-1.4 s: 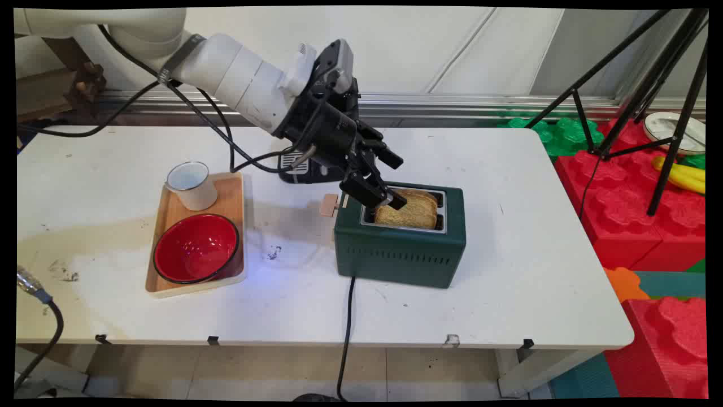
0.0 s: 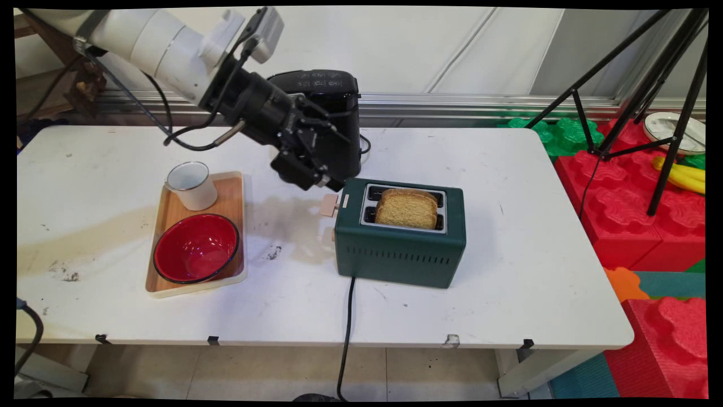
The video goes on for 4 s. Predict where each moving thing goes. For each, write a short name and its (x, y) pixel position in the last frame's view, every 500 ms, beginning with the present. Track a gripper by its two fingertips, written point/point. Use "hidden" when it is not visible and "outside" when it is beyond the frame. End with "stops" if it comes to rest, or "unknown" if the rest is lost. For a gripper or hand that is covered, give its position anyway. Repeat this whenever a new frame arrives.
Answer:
black robot gripper: (340, 187)/(347, 142) (325, 194)/(333, 150) (324, 194)/(329, 161) (323, 192)/(325, 174) (322, 191)/(323, 187) (327, 197)/(328, 192) (330, 203)/(331, 198) (332, 208)/(334, 204) (332, 214)/(334, 209)

